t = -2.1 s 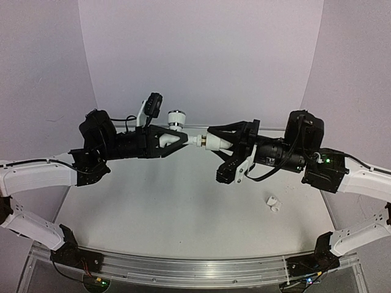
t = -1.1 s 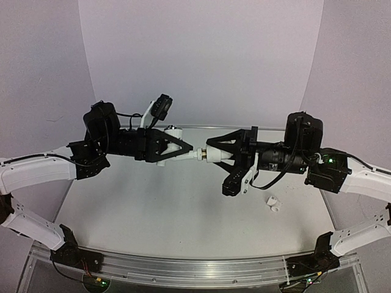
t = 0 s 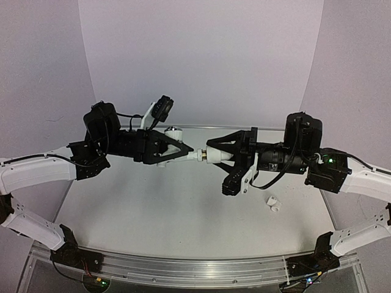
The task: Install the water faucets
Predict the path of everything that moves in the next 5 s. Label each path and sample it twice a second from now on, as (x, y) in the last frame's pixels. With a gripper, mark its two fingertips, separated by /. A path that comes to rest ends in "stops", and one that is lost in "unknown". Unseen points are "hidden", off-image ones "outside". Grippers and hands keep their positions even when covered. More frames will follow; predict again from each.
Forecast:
white faucet with chrome-capped knob: (176, 148) (177, 148) (177, 146) (175, 145) (172, 144) (171, 138) (170, 128) (180, 137) (179, 136) (177, 136) (170, 141)
white pipe elbow fitting: (219, 155) (219, 154) (219, 153) (217, 154) (215, 154) (213, 146) (213, 132) (220, 146) (221, 145) (219, 140) (212, 143)
left gripper: (194, 150)/(191, 151) (189, 155)/(190, 160) (189, 153)/(190, 158) (187, 154)/(188, 151) (185, 154)/(186, 144) (185, 146)/(185, 139) (184, 131)/(183, 137) (191, 141)/(192, 148) (192, 141)/(192, 148) (190, 142)/(189, 144) (182, 149)/(181, 143)
right gripper: (206, 143)/(211, 162) (206, 142)/(211, 161) (206, 141)/(211, 160) (209, 142)/(206, 161) (211, 144)/(200, 162) (208, 126)/(202, 149) (243, 112)/(236, 161) (227, 127)/(228, 153) (221, 131)/(224, 152) (219, 127)/(219, 149) (215, 132)/(211, 148)

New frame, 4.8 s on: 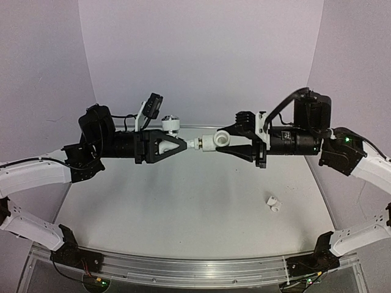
white faucet with chrome-capped knob: (174, 138) (163, 145) (162, 141) (163, 129) (172, 134) (173, 135) (172, 137) (165, 135) (165, 140) (165, 131) (167, 126)
white pipe elbow fitting: (216, 140) (205, 147) (200, 142) (203, 129) (213, 136) (215, 140) (216, 143) (212, 141) (208, 145) (210, 137) (212, 133)
left gripper: (187, 145)/(185, 142) (176, 154)/(176, 146) (174, 148)/(174, 143) (177, 133)/(177, 137) (185, 138)/(185, 144) (186, 140)/(186, 145) (186, 144)/(186, 143) (181, 145)/(182, 136) (180, 150)/(179, 139) (180, 138)/(179, 137) (182, 131)/(181, 137)
right gripper: (217, 130)/(216, 149) (212, 136)/(205, 147) (210, 120)/(207, 125) (225, 95)/(220, 133) (221, 119)/(223, 158) (214, 126)/(217, 154) (212, 132)/(212, 153) (213, 133)/(206, 153) (208, 136)/(200, 151) (223, 120)/(218, 156) (223, 123)/(222, 162)

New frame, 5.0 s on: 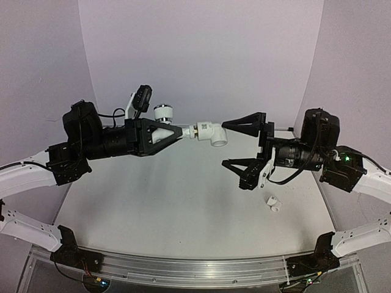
white faucet with chrome-capped knob: (167, 126) (178, 135) (174, 130) (174, 126) (174, 125) (167, 130) (161, 140) (158, 133) (159, 124) (165, 124) (172, 128)
white pipe elbow fitting: (213, 133) (221, 145) (219, 139) (216, 137) (214, 138) (208, 142) (204, 151) (196, 141) (196, 127) (202, 129) (210, 138)
left gripper: (182, 131)/(181, 137) (192, 140)/(191, 146) (188, 136)/(186, 141) (189, 131)/(187, 134) (188, 129)/(187, 131) (182, 135)/(180, 137) (176, 149)/(176, 143) (172, 139)/(171, 137) (173, 125)/(170, 132) (178, 125)/(174, 135) (185, 130)/(181, 139)
right gripper: (222, 125)/(222, 163) (212, 128)/(213, 151) (207, 126)/(207, 147) (206, 128)/(203, 148) (204, 130)/(200, 149) (199, 135)/(195, 154) (201, 143)/(192, 160) (216, 119)/(207, 142) (221, 110)/(218, 149) (215, 118)/(214, 154) (206, 127)/(206, 149)

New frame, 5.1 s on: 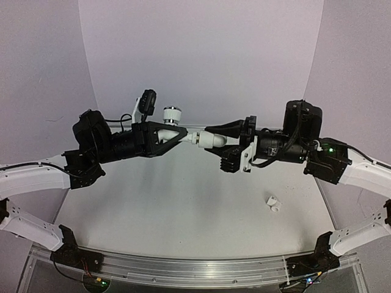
white faucet with chrome-capped knob: (173, 128) (165, 125) (161, 125) (158, 120) (168, 125) (167, 123) (165, 127) (161, 137) (160, 132) (164, 127) (168, 124)
white pipe elbow fitting: (212, 140) (207, 137) (203, 140) (197, 128) (208, 135) (209, 128) (207, 132) (202, 146) (198, 141) (201, 134) (206, 133)
left gripper: (187, 131)/(182, 140) (180, 132)/(181, 126) (177, 134)/(176, 126) (172, 121)/(168, 130) (182, 126)/(178, 136) (183, 125)/(181, 133) (180, 132)/(179, 131) (176, 145)/(176, 139) (175, 139)/(174, 134) (179, 130)/(175, 135) (183, 127)/(178, 136)
right gripper: (205, 129)/(204, 148) (200, 128)/(198, 148) (195, 120)/(193, 129) (229, 87)/(221, 131) (213, 117)/(212, 150) (206, 119)/(205, 137) (204, 120)/(202, 138) (200, 132)/(199, 144) (208, 110)/(204, 122) (208, 106)/(204, 144) (203, 115)/(203, 155)

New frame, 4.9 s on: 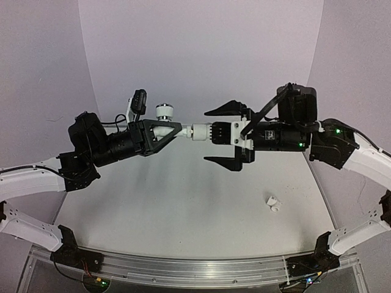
white faucet with chrome-capped knob: (167, 124) (170, 125) (171, 128) (170, 132) (170, 132) (171, 134) (171, 136) (170, 140) (167, 143) (163, 129) (162, 120)
white pipe elbow fitting: (205, 132) (208, 134) (210, 137) (211, 139) (212, 140) (213, 142) (213, 144) (211, 148) (207, 154) (202, 140) (202, 129)
left gripper: (182, 126)/(177, 136) (185, 128)/(180, 137) (185, 134)/(183, 139) (183, 142)/(185, 144) (183, 143)/(185, 146) (185, 143)/(184, 142) (185, 145)/(184, 140) (183, 149)/(184, 142) (180, 152)/(181, 144) (177, 134)/(175, 135) (176, 121)/(172, 132)
right gripper: (204, 114)/(203, 157) (201, 120)/(201, 150) (199, 125)/(199, 146) (199, 127)/(200, 148) (200, 129)/(200, 150) (201, 130)/(202, 151) (201, 132)/(201, 154) (201, 137)/(199, 157) (201, 143)/(196, 157) (210, 122)/(207, 150) (219, 107)/(216, 148)

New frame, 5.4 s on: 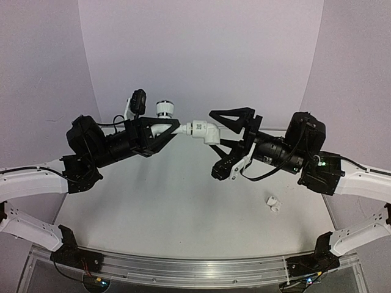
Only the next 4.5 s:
white faucet with chrome-capped knob: (166, 121) (167, 122) (166, 120) (161, 130) (160, 139) (158, 131) (162, 126) (168, 125) (171, 121) (173, 126)
white pipe elbow fitting: (206, 132) (206, 132) (206, 130) (202, 138) (199, 150) (194, 139) (198, 132) (205, 134) (205, 136) (207, 143)
left gripper: (180, 123)/(177, 134) (180, 123)/(177, 134) (180, 123)/(176, 131) (174, 137)/(173, 135) (172, 149)/(173, 140) (172, 136)/(169, 139) (175, 127)/(172, 137) (180, 125)/(177, 136) (184, 123)/(181, 129) (185, 132)/(185, 129)
right gripper: (209, 114)/(208, 143) (207, 123)/(208, 143) (207, 122)/(207, 141) (209, 127)/(204, 144) (205, 133)/(201, 142) (217, 95)/(209, 115) (214, 101)/(208, 135) (205, 123)/(205, 149) (205, 126)/(204, 143) (204, 116)/(200, 147)

